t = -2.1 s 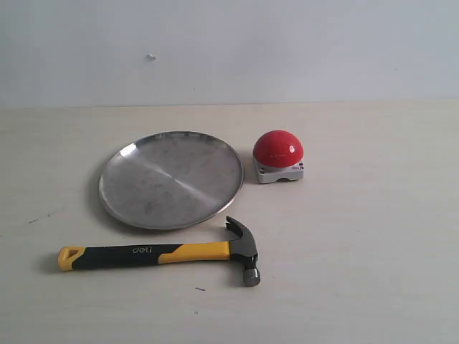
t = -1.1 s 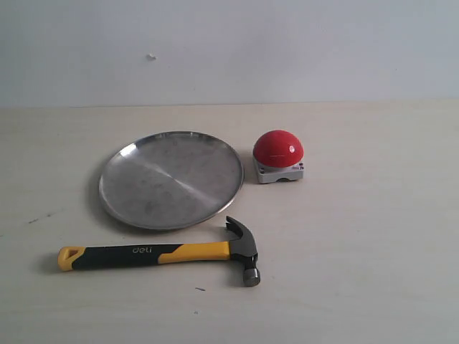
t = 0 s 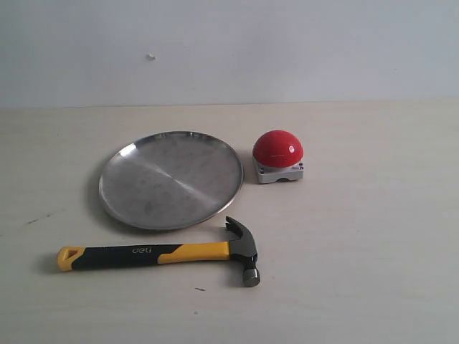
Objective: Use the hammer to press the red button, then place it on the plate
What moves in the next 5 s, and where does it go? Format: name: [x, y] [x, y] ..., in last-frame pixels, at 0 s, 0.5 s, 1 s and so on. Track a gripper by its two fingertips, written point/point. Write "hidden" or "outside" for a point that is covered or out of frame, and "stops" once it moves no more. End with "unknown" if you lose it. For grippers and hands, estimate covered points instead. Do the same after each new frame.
robot's left gripper: outside [0, 167]/[1, 167] [97, 213]/[97, 213] [138, 259]/[139, 260] [182, 240]/[183, 241] [208, 240]/[210, 264] [219, 254]/[220, 277] [218, 249]/[218, 271] [222, 238]/[222, 261] [220, 251]/[219, 273] [219, 252]/[219, 271]

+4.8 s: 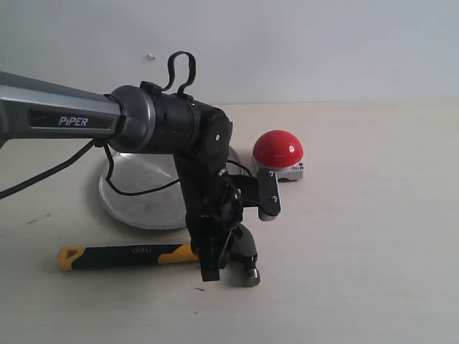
yellow and black claw hammer: [162, 254] [162, 254] [176, 232] [204, 186] [233, 139] [246, 122] [247, 124] [237, 127] [209, 131] [205, 133] [205, 120]
robot's left gripper: [220, 251]/[220, 273] [220, 251]/[220, 271] [227, 220]/[229, 239] [260, 165]/[268, 185] [245, 111]/[253, 139] [232, 25]/[249, 64] [277, 27]/[295, 73] [225, 76]/[232, 98] [194, 82]/[200, 95] [197, 84]/[203, 94] [196, 69]/[202, 77]
robot's right gripper: outside outside outside outside outside outside outside outside outside [451, 24]/[452, 24] [290, 114]/[293, 111]

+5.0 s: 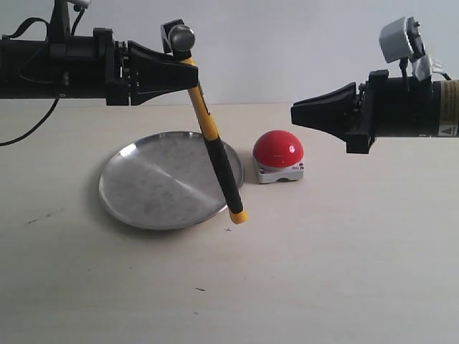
yellow and black claw hammer: [205, 120] [202, 126] [203, 125] [200, 117] [196, 114] [196, 113] [193, 108] [187, 97] [182, 87] [183, 87] [184, 90]
robot's left gripper: [196, 69]/[202, 77] [195, 72]/[201, 81] [195, 76]/[200, 87] [192, 62]/[199, 68] [185, 63]/[194, 68] [185, 61]/[194, 65] [193, 64]/[204, 68] [193, 50]/[204, 54] [169, 30]/[180, 29] [163, 25]/[171, 22] [162, 26]/[171, 23]
robot's right gripper: [290, 114]/[293, 111] [278, 128]/[288, 107] [277, 130]/[289, 105] [204, 141]/[233, 119] [182, 144]/[225, 121] [184, 144]/[229, 126] [176, 147]/[214, 135] [188, 160]/[225, 147] [181, 152]/[218, 139] [186, 147]/[209, 139] [186, 147]/[205, 140]

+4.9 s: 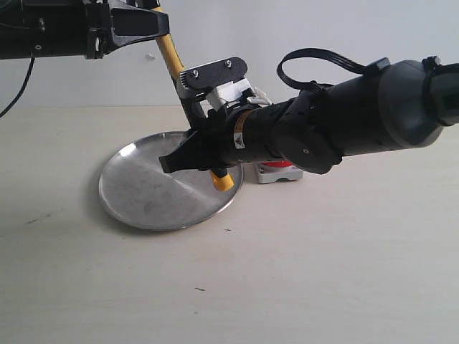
yellow and black claw hammer: [184, 87] [188, 100] [191, 113] [235, 78] [288, 31] [307, 27] [309, 33] [276, 37] [259, 41] stops
robot's left gripper: [162, 26]/[171, 23] [162, 26]/[171, 23] [163, 16]/[175, 11] [169, 11]/[178, 7] outside [204, 30]/[213, 37] [219, 40]/[227, 50] [240, 43]/[248, 66] [241, 43]/[249, 66] [261, 51]/[268, 76] [282, 57]/[291, 83]
robot's right gripper: [186, 147]/[205, 140] [186, 147]/[205, 140] [191, 149]/[206, 145] [188, 146]/[203, 144] [260, 78]/[277, 78] [248, 69]/[265, 62] [282, 95]/[290, 93] [270, 88]/[279, 84] [236, 105]/[245, 96] stops

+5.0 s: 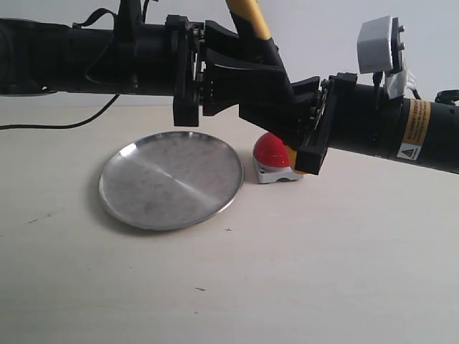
yellow and black claw hammer: [261, 42] [262, 40] [263, 39] [258, 44] [255, 48] [255, 49] [251, 53] [256, 49] [256, 36] [252, 30] [230, 43]
robot's left gripper: [282, 57]/[291, 83] [289, 59]/[299, 86] [291, 56]/[299, 78] [291, 58]/[299, 80] [298, 69]/[304, 90] [297, 70]/[304, 90] [300, 67]/[307, 88] [291, 51]/[300, 77] [290, 41]/[300, 63] [290, 37]/[299, 58] [255, 54]/[264, 70]
robot's right gripper: [236, 106]/[245, 96] [236, 108]/[245, 97] [236, 106]/[245, 96] [235, 107]/[245, 95] [226, 120]/[248, 91] [233, 114]/[245, 99] [229, 115]/[240, 102] [236, 109]/[243, 101] [236, 92]/[242, 87] [236, 86]/[248, 84] [287, 49]/[303, 57]

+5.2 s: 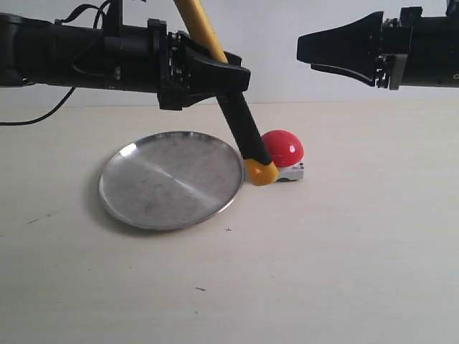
yellow and black claw hammer: [217, 52] [197, 80] [178, 108] [183, 130] [204, 147] [212, 131] [194, 124] [195, 129] [202, 136] [210, 135] [215, 126]
robot's left gripper: [244, 63]/[254, 79] [208, 107]/[220, 126] [190, 140]/[197, 163] [216, 162]/[216, 191] [212, 164]/[212, 192] [202, 137]/[212, 162] [175, 133]/[186, 159] [190, 141]/[196, 157] [213, 116]/[223, 130] [226, 118]/[237, 131] [227, 88]/[239, 101]
robot's right gripper: [293, 50]/[309, 58] [293, 67]/[308, 67] [293, 71]/[308, 70] [293, 71]/[308, 70] [293, 67]/[308, 67] [295, 59]/[310, 57] [299, 57]/[315, 54] [307, 55]/[323, 50] [308, 55]/[323, 50] [320, 53]/[320, 53] [320, 53]/[320, 53]

